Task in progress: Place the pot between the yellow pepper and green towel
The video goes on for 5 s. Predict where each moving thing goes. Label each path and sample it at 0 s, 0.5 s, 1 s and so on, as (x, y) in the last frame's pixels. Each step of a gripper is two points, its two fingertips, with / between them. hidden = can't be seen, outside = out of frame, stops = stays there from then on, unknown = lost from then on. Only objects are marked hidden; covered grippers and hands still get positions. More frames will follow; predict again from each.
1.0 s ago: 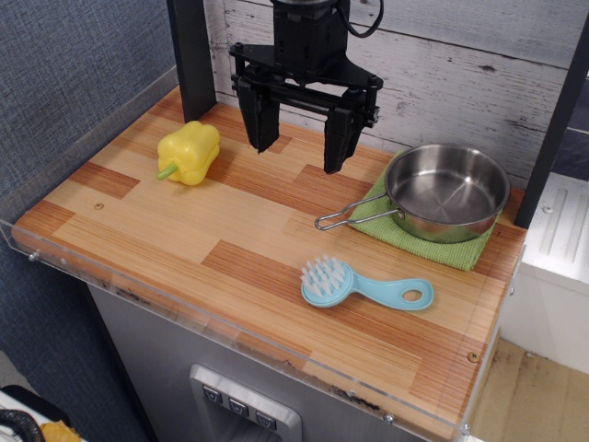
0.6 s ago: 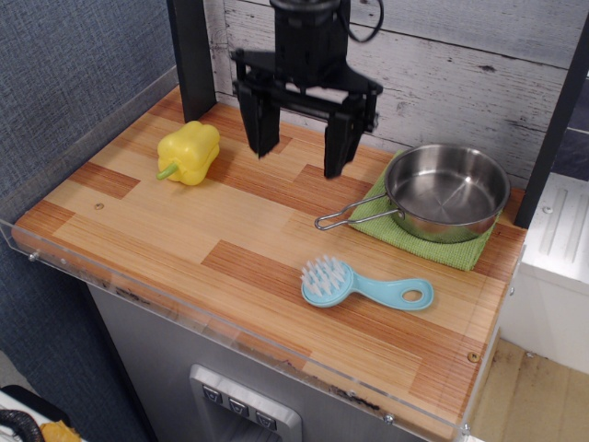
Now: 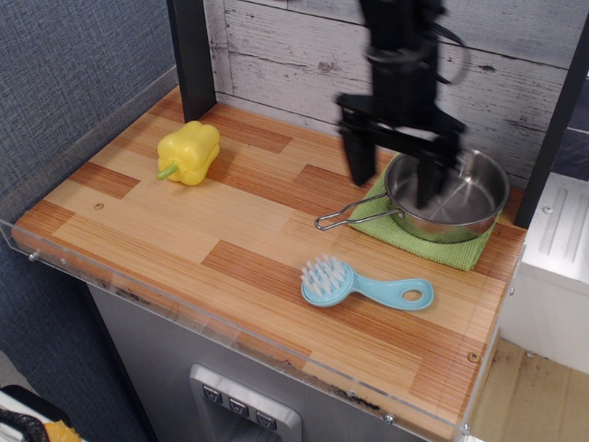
steel pot with wire handle: (442, 193) (442, 193) (442, 193) (442, 193) (430, 188) (447, 201) (372, 143) (290, 163) (298, 165) (294, 163) (291, 166)
black robot gripper: (361, 183)/(424, 205) (411, 199)/(470, 224) (448, 201)/(506, 232) (445, 208)/(498, 243) (453, 216)/(473, 238) (480, 229)/(495, 245) (414, 166)/(426, 179) (322, 180)/(336, 192) (320, 183)/(333, 194) (316, 184)/(329, 195) (313, 187)/(326, 199)

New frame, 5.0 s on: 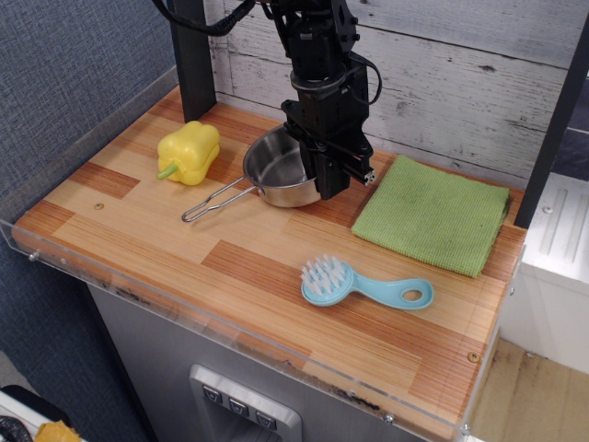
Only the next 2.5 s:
steel pot with wire handle: (291, 166) (291, 168) (288, 178) stops
black robot gripper: (313, 187)/(326, 199) (314, 190)/(327, 202) (304, 198)/(327, 213) (306, 180)/(355, 210) (325, 180)/(391, 209) (312, 184)/(383, 211)

